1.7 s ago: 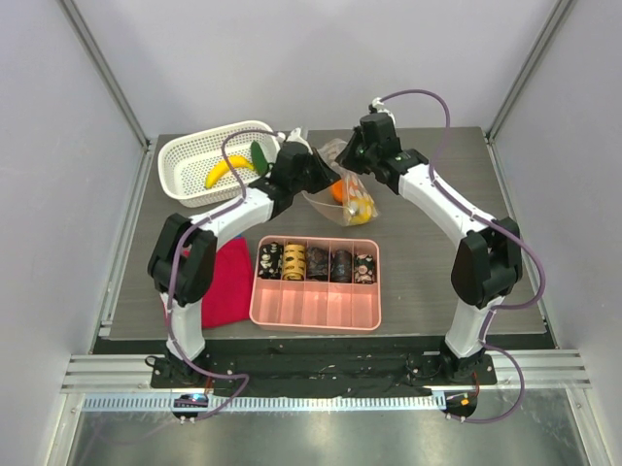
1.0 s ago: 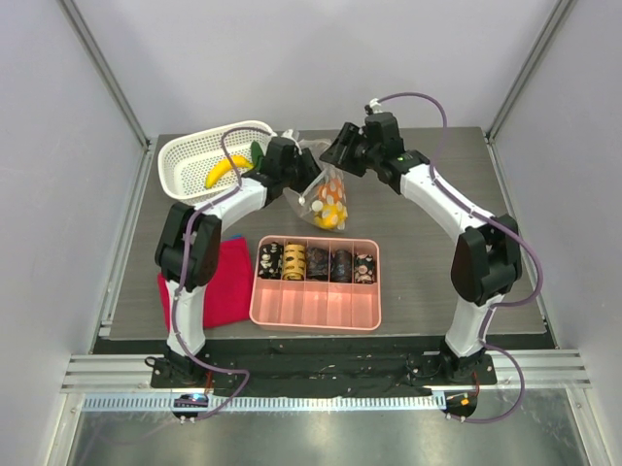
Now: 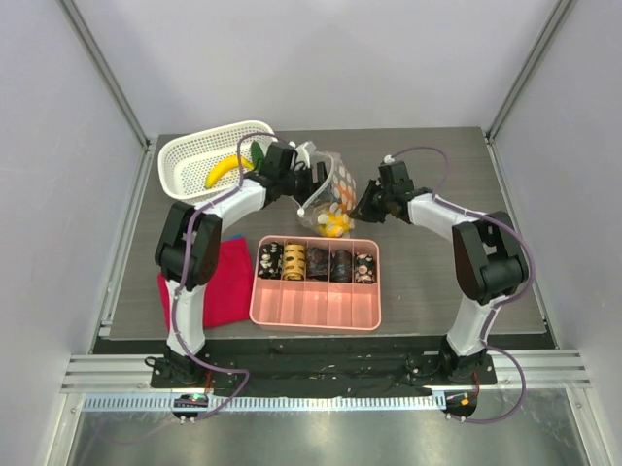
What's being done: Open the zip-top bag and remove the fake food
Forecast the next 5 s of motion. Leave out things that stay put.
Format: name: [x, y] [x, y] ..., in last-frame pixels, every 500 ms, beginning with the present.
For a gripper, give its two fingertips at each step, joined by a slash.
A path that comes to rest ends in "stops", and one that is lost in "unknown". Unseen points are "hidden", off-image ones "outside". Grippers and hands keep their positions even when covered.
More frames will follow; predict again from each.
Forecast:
clear zip-top bag with white dots: [327, 193] [323, 199] [319, 199] [316, 199] [314, 198] [318, 194] [323, 192] [322, 197] [319, 198] [316, 199] [313, 202]
yellow toy bell pepper: [334, 224] [325, 224] [321, 224] [320, 223] [315, 223] [321, 217] [331, 213] [320, 219] [318, 222] [314, 223] [309, 226]
toy orange: [340, 192] [336, 191] [334, 188] [332, 188] [329, 186] [324, 181] [326, 179] [328, 180] [329, 181] [329, 183] [328, 187]
robot's left gripper: [325, 205]/[341, 201] [321, 215]/[338, 211] [315, 211]/[331, 207] [313, 211]/[329, 206] [314, 211]/[330, 205] [313, 211]/[329, 206] [320, 209]/[334, 202] [321, 208]/[336, 201] [318, 216]/[333, 210] [317, 214]/[333, 209] [315, 223]/[329, 218]
robot's right gripper: [352, 215]/[353, 216] [344, 207]/[344, 208] [348, 191]/[348, 191] [346, 213]/[347, 214] [334, 226]/[335, 226] [341, 207]/[341, 208] [355, 201]/[356, 201] [336, 210]/[336, 210] [341, 218]/[341, 218] [328, 227]/[329, 227] [329, 213]/[329, 213]

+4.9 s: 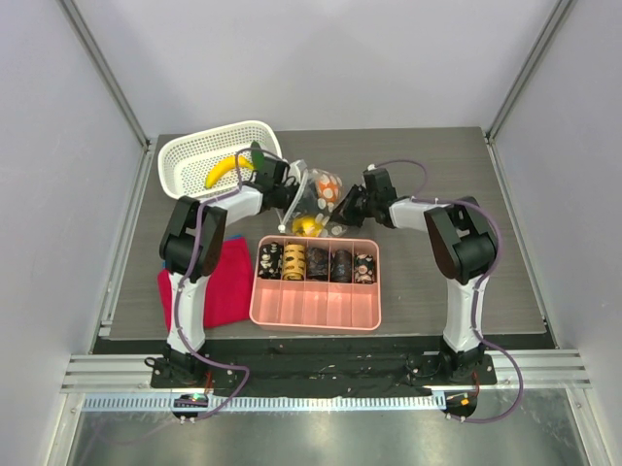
yellow toy bell pepper: [308, 226] [311, 225] [312, 224] [313, 223] [318, 219] [324, 216] [321, 220] [319, 223] [317, 224] [317, 224] [320, 220]
robot's left gripper: [313, 222]/[329, 217] [324, 213]/[325, 212] [318, 205]/[329, 201] [312, 202]/[320, 200] [313, 203]/[325, 200] [312, 207]/[329, 204] [315, 213]/[332, 209] [313, 213]/[331, 210] [308, 219]/[327, 216] [311, 221]/[330, 216] [317, 216]/[334, 210]
robot's right gripper: [328, 218]/[328, 218] [340, 201]/[340, 202] [348, 207]/[348, 207] [343, 215]/[344, 215] [347, 196]/[347, 197] [357, 186]/[358, 186] [338, 218]/[339, 218] [337, 219]/[338, 219] [338, 231]/[338, 232] [327, 230]/[328, 230] [328, 227]/[328, 227]

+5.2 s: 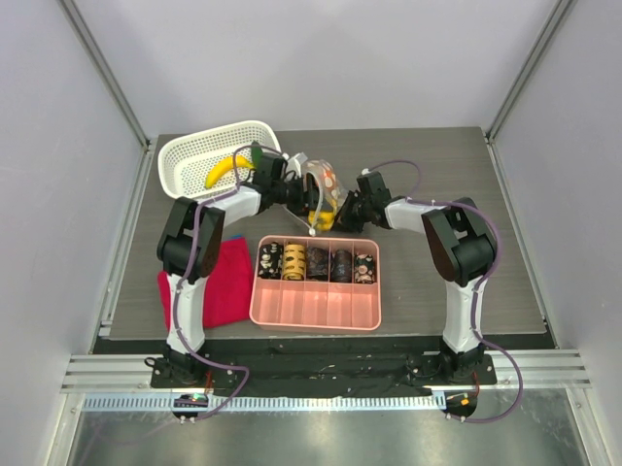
clear zip-top bag with white dots: [316, 197] [323, 200] [328, 201] [325, 200] [327, 198] [332, 188] [333, 185] [335, 186] [334, 187] [333, 187] [328, 193]
yellow toy bell pepper: [323, 217] [323, 208] [324, 203] [320, 201] [313, 197] [267, 163] [222, 162] [211, 171] [220, 173] [220, 172] [226, 171]
robot's left gripper: [322, 215]/[332, 211] [321, 209]/[336, 205] [319, 199]/[334, 195] [318, 198]/[334, 194] [313, 195]/[330, 192] [258, 159]/[274, 154] [209, 170]/[222, 155] [198, 176]/[215, 158] [194, 156]/[213, 141] [305, 177]/[305, 177] [327, 184]/[327, 184]
robot's right gripper: [329, 227]/[329, 227] [339, 222]/[339, 222] [352, 201]/[363, 205] [321, 213]/[344, 207] [340, 212]/[349, 210] [354, 187]/[354, 187] [353, 186]/[353, 186] [347, 189]/[348, 189] [346, 190]/[346, 190] [340, 191]/[340, 191] [327, 196]/[328, 196]

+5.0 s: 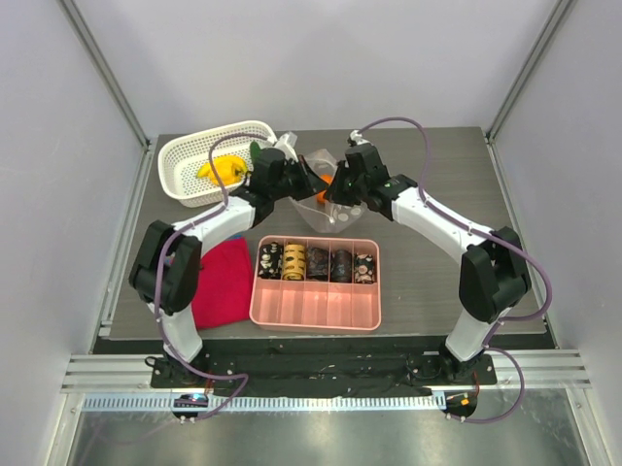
clear zip-top bag with white dots: [328, 193] [317, 195] [313, 194] [309, 193] [305, 190] [303, 187] [304, 188] [321, 188] [343, 171] stops
toy orange: [325, 189] [315, 198] [320, 192] [323, 189] [324, 184] [322, 185] [318, 184] [305, 178] [262, 154] [243, 144] [238, 147]
robot's left gripper: [328, 185]/[328, 185] [319, 183]/[326, 181] [304, 186]/[319, 183] [302, 191]/[319, 186] [301, 193]/[321, 188] [308, 189]/[328, 184] [311, 190]/[324, 187] [305, 193]/[318, 189] [264, 165]/[274, 158] [229, 148]/[239, 137] [219, 164]/[238, 144]
robot's right gripper: [326, 197]/[326, 197] [307, 196]/[316, 198] [345, 156]/[368, 164] [333, 166]/[348, 172] [326, 171]/[332, 176] [326, 179]/[329, 181] [328, 188]/[329, 188] [356, 178]/[357, 178] [379, 167]/[382, 169] [383, 160]/[400, 168] [388, 156]/[418, 167]

